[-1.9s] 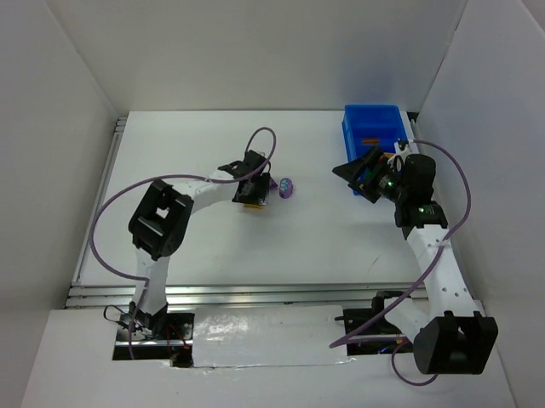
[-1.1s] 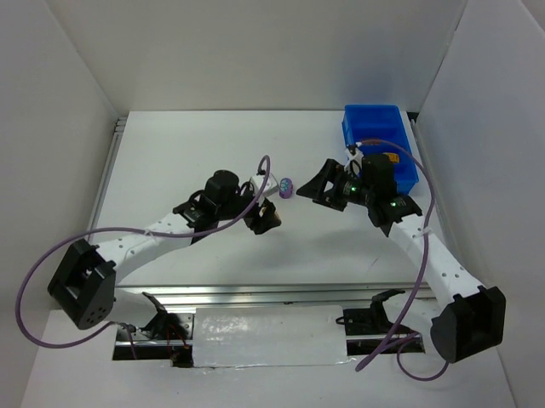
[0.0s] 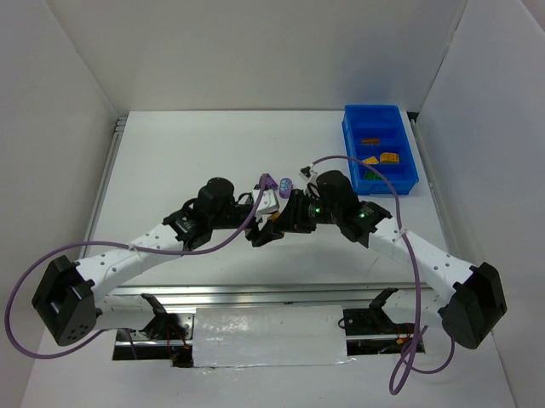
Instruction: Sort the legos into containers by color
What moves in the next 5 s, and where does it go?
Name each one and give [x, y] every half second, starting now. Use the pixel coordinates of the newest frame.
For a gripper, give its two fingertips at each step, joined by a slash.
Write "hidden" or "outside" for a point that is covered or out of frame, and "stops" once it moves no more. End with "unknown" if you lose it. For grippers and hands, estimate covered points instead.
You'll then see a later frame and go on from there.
yellow lego brick: [277, 218] [311, 192] [363, 158] [371, 149] [365, 155] stops
rounded purple lego with blue print: [286, 188] [286, 188] [286, 188] [286, 188] [286, 188] [286, 188] [286, 188] [286, 188] [287, 189] [289, 186] [323, 145]
robot's left gripper: [277, 212]/[284, 237] [250, 191]/[273, 211] [198, 196]/[229, 205] [204, 211]/[233, 222] [204, 212]/[233, 223] [194, 211]/[226, 212] [185, 212]/[217, 210] [179, 222]/[210, 225] stops
robot's right gripper: [271, 227]/[276, 228] [305, 193]/[310, 196] [369, 147]/[372, 154] [375, 141]/[378, 147] [372, 139]/[379, 153] [346, 124]/[363, 140] [283, 160]/[305, 163] [278, 180]/[300, 181] [282, 187]/[299, 187] [284, 188]/[297, 188] [316, 130]/[328, 135]

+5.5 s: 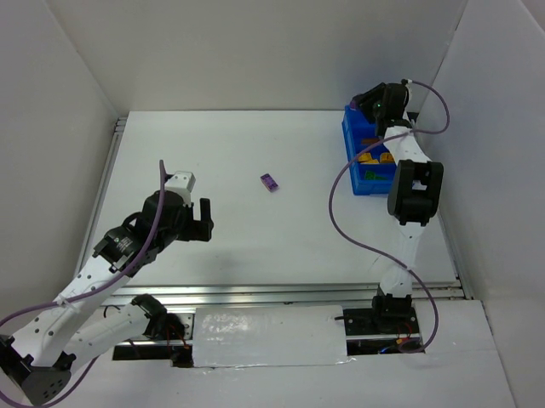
rounded purple lego with blue print: [356, 104] [366, 99] [372, 108] [357, 122] hidden [358, 125] stops
flat purple lego brick: [269, 182] [269, 182] [269, 182] [269, 182] [269, 182] [269, 182] [269, 182] [269, 182] [293, 149] [364, 113] [379, 110]
robot's left gripper: [181, 219]/[212, 223] [182, 220]/[213, 224] [182, 221]/[213, 224] [182, 221]/[213, 224] [164, 218]/[197, 217] [147, 222]/[180, 214] [150, 222]/[184, 216] [153, 220]/[186, 215] [155, 219]/[188, 214] stops
robot's right gripper: [356, 97]/[362, 107] [368, 93]/[374, 104] [374, 100]/[379, 112] [368, 104]/[375, 121] [282, 93]/[307, 96] [252, 163]/[275, 153] [260, 184]/[280, 175] [264, 187]/[276, 182] [284, 155]/[293, 155] [371, 109]/[375, 117] [379, 106]/[381, 114]

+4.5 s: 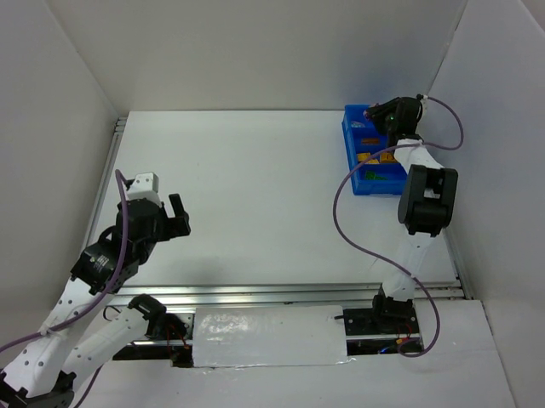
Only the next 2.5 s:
flat purple lego brick: [370, 110] [378, 111] [370, 119] [363, 124] hidden [363, 124]
robot's left gripper: [155, 219]/[188, 214] [158, 219]/[191, 215] [159, 219]/[192, 215] [152, 218]/[184, 213] [131, 208]/[165, 196] [110, 193]/[148, 179]
robot's right gripper: [370, 109]/[374, 116] [379, 107]/[381, 115] [374, 101]/[380, 121] [359, 83]/[371, 102] [329, 123]/[359, 130] [393, 182]/[427, 190]

